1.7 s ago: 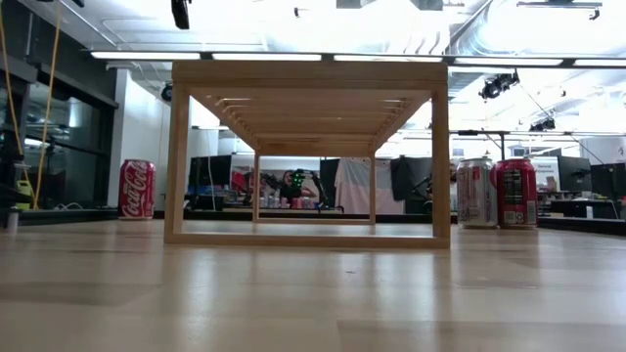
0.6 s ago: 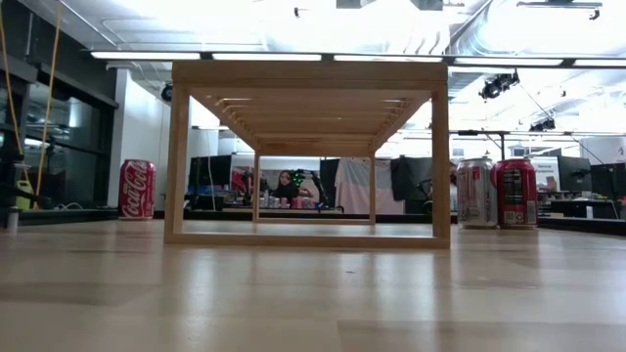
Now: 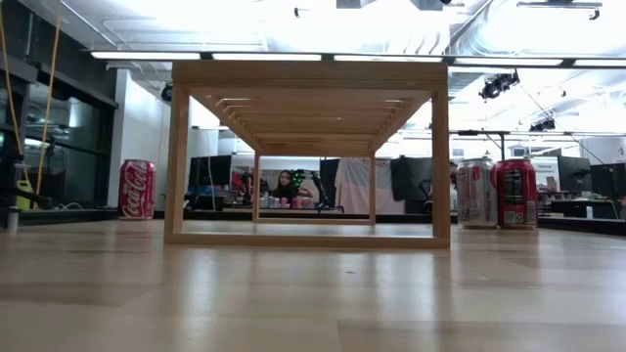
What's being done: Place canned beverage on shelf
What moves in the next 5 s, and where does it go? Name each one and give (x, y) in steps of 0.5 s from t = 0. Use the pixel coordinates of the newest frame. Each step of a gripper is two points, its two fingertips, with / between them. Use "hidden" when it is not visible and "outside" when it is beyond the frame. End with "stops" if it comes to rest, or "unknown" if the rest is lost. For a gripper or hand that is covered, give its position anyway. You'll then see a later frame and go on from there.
green soda can: hidden hidden hidden hidden hidden hidden hidden (263, 0) (322, 0) stops
robot's right gripper: outside outside outside/(403, 1) outside/(403, 1) outside/(403, 2) outside outside outside outside outside outside

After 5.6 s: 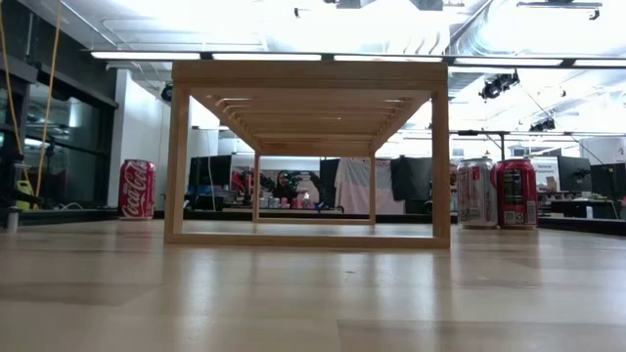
green soda can: (331, 0) (356, 2) (391, 17) (384, 18) (378, 20) (347, 57) hidden (335, 62) (335, 42) (336, 23) (332, 17)
robot's left gripper: outside outside outside outside outside (228, 6)/outside outside outside (304, 5)/outside outside outside
robot's right gripper: outside outside/(335, 2) outside/(377, 29) outside/(416, 33) outside/(376, 26) (343, 58)/(358, 74) (339, 79)/(354, 95) (332, 59)/(342, 77) (338, 1)/(341, 27) outside/(336, 16) outside/(333, 9)

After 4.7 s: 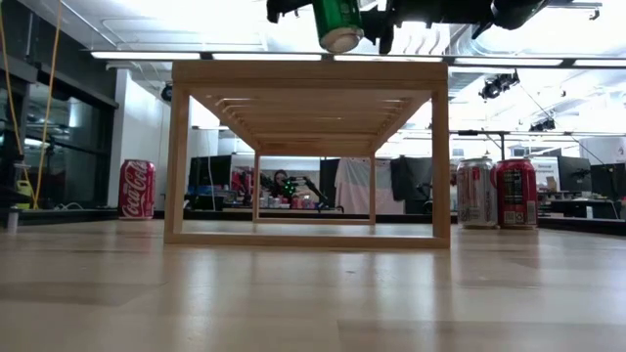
green soda can: (336, 16) (329, 18) (321, 20) (314, 22) (359, 48) hidden hidden hidden hidden hidden hidden
robot's left gripper: outside outside (331, 6)/outside (318, 11)/outside (360, 45)/(377, 34) (345, 85)/(366, 79) (343, 86)/(367, 77) (347, 83)/(370, 74) (351, 75)/(373, 66) (344, 37)/(365, 25) outside
robot's right gripper: outside/(334, 11) outside/(333, 10) outside/(339, 15) (358, 1)/(365, 26) outside/(404, 7) outside/(408, 14) stops

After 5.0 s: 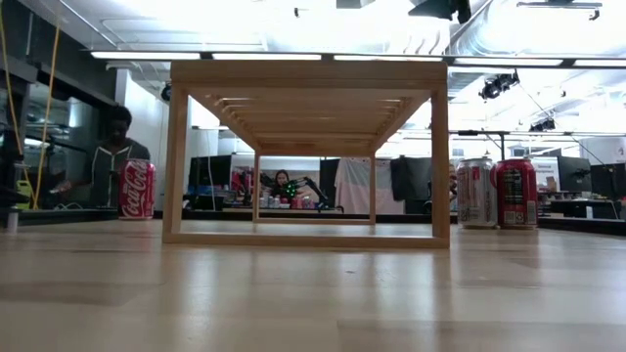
robot's left gripper: outside outside outside outside outside outside (245, 81)/(245, 81) (249, 102)/(249, 102) (257, 109)/(257, 109) (261, 103)/(261, 103) (262, 100)/(262, 100)
robot's right gripper: outside/(408, 13) (401, 24)/(417, 41) (384, 102)/(385, 103) (366, 107)/(366, 107) (355, 101)/(355, 101) (360, 106)/(360, 106) (366, 106)/(366, 106) (367, 105)/(367, 105) (365, 100)/(365, 100) (363, 97)/(363, 97) (361, 96)/(361, 96)

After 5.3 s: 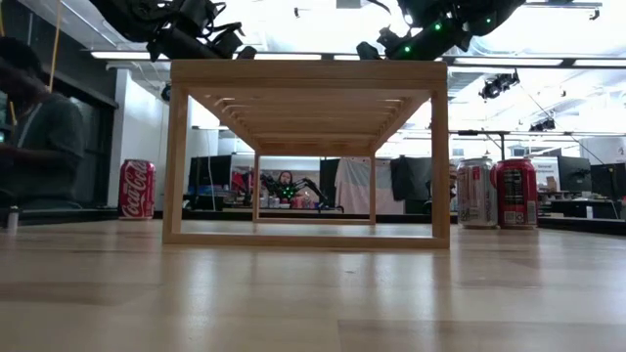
robot's left gripper: (263, 98)/(263, 98) (253, 90)/(253, 90) (238, 6)/(238, 6) outside outside outside (222, 8)/outside (220, 13)/outside stops
robot's right gripper: (361, 96)/(361, 96) (369, 90)/(369, 90) (396, 54)/(396, 54) (394, 38)/(394, 38) (391, 34)/(396, 48) outside outside outside outside outside outside

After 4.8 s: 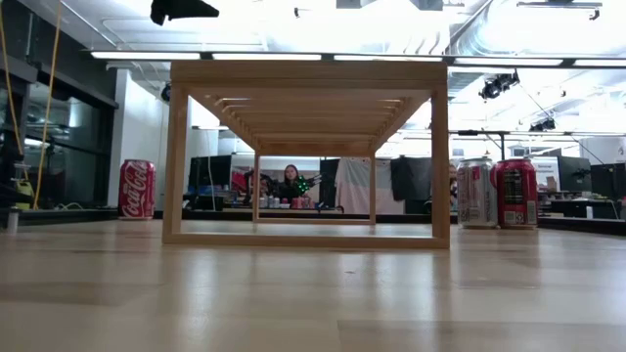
robot's left gripper: (219, 14)/outside (222, 11)/outside (227, 1)/outside outside outside outside outside outside outside outside outside

